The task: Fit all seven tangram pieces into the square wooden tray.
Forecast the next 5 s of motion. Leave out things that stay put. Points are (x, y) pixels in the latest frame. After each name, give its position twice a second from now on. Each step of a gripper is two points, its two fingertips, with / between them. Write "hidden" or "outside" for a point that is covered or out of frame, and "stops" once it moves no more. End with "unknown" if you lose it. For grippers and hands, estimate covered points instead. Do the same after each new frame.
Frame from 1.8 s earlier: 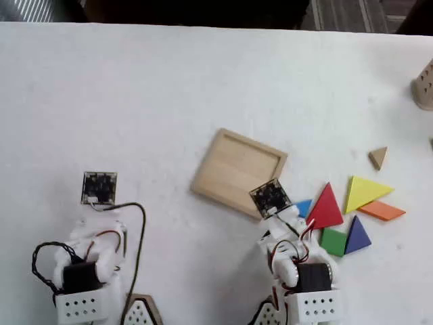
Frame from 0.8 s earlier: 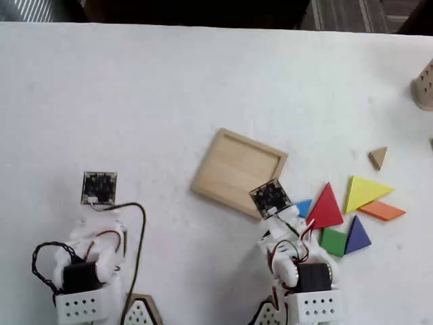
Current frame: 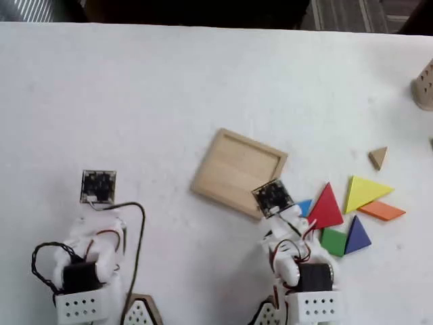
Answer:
square wooden tray: (240, 173) (240, 173) (240, 173) (240, 173) (240, 173) (240, 173) (226, 175) (191, 172) (177, 161) stops
left gripper: (97, 216)/(106, 216) (97, 188)/(128, 182) (134, 171)/(159, 172) (171, 155)/(190, 162) (196, 147)/(212, 157) (202, 151)/(214, 158) (190, 156)/(198, 160) (156, 159)/(164, 161) (139, 156)/(147, 156) (132, 157)/(149, 158) (129, 161)/(151, 163)
right gripper: (279, 224)/(285, 221) (295, 221)/(302, 219) (296, 221)/(302, 219) (296, 221)/(303, 219) (296, 221)/(303, 219) (296, 221)/(303, 219) (296, 221)/(303, 219) (296, 221)/(303, 219) (296, 221)/(303, 219) (297, 221)/(304, 219) (309, 222)/(317, 221)

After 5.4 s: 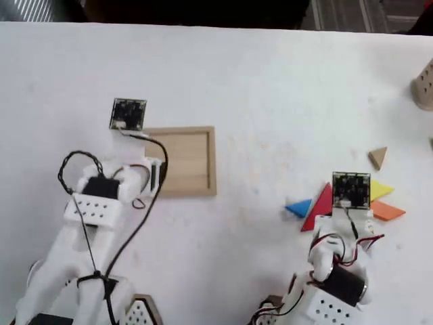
purple triangle: hidden hidden hidden hidden hidden hidden hidden (259, 166) (212, 154) (197, 154) (198, 152)
left gripper: (131, 169)/(153, 172) (132, 170)/(154, 173) (133, 169)/(155, 172) (133, 169)/(155, 172) (133, 169)/(155, 172) (133, 169)/(154, 173) (103, 168)/(125, 165) (78, 166)/(101, 158) (77, 165)/(100, 156) stops
right gripper: (334, 224)/(342, 225) (352, 224)/(369, 225) (348, 232)/(368, 232) (348, 230)/(366, 230) (348, 227)/(361, 227) (348, 223)/(357, 223) (302, 193)/(311, 191) (254, 166)/(263, 163) (207, 156)/(216, 151) (191, 152)/(202, 147) (200, 141)/(216, 135)

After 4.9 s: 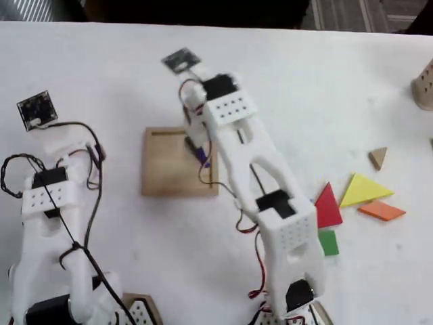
purple triangle: (198, 152) (198, 152) (198, 152) (198, 152) (198, 152) (198, 152) (200, 151) (206, 149) (206, 146) hidden hidden
left gripper: (76, 163)/(99, 154) (94, 165)/(117, 158) (124, 167)/(146, 166) (153, 171)/(174, 174) (169, 161)/(190, 165) (185, 151)/(206, 155) (194, 145)/(215, 149) (185, 149)/(203, 151) (192, 145)/(208, 147) (187, 143)/(203, 145) (159, 145)/(177, 144)
right gripper: (189, 142)/(206, 136) (243, 147)/(258, 141) (283, 195)/(299, 190) (300, 227)/(316, 222) stops

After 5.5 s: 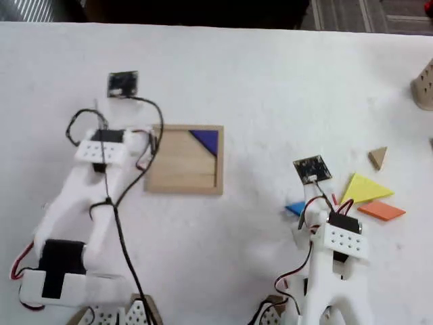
square wooden tray: (185, 159) (185, 159) (185, 159) (182, 159) (180, 160) (181, 161) (183, 162) (185, 162) (191, 169) (196, 176) (202, 182)
purple triangle: (207, 139) (207, 139) (207, 139) (205, 140) (202, 140) (203, 141) (205, 143) (207, 144) (213, 151) (219, 157) (225, 164)
left gripper: (131, 146)/(152, 144) (129, 148)/(152, 146) (133, 150)/(155, 149) (137, 153)/(157, 153) (141, 156)/(159, 156) (143, 156)/(159, 157) (144, 156)/(159, 157) (146, 156)/(160, 157) (152, 162)/(165, 163) (159, 168)/(170, 169) (165, 173)/(175, 175)

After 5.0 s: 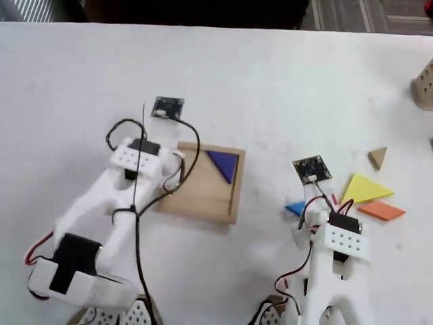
left gripper: (165, 173)/(175, 175) (178, 176)/(191, 180) (191, 178)/(208, 184) (205, 175)/(219, 181) (214, 170)/(227, 176) (203, 161)/(219, 167) (136, 142)/(158, 141) (137, 143)/(167, 139) (137, 143)/(169, 139) stops
right gripper: (301, 228)/(317, 223) (301, 228)/(317, 223) (301, 228)/(317, 223) (301, 228)/(317, 223) (301, 228)/(317, 223) (301, 228)/(317, 223) (303, 228)/(319, 223) (345, 219)/(363, 213) (366, 210)/(383, 199) (377, 212)/(392, 196) (379, 217)/(394, 201)

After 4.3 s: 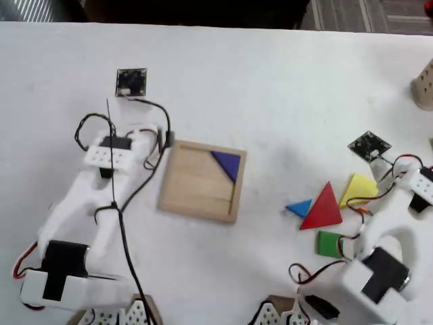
orange parallelogram: (382, 211) (382, 211) (384, 212) (384, 209) (365, 228) (318, 207) (276, 194) (235, 181) (210, 173) stops
left gripper: (137, 143)/(169, 139) (137, 143)/(170, 138) (139, 142)/(171, 137) (139, 142)/(171, 137) (139, 142)/(171, 137) (136, 141)/(168, 135) (134, 140)/(166, 134) (131, 139)/(163, 133) (131, 139)/(163, 133) (137, 140)/(170, 136) (145, 143)/(177, 141)
right gripper: (375, 209)/(391, 194) (378, 216)/(394, 199) (381, 219)/(394, 204) (381, 216)/(391, 204) (362, 234)/(372, 222) (315, 213)/(324, 199) (274, 200)/(281, 186) (233, 188)/(237, 174) (218, 175)/(223, 160) (255, 184)/(265, 171) (288, 210)/(301, 199)

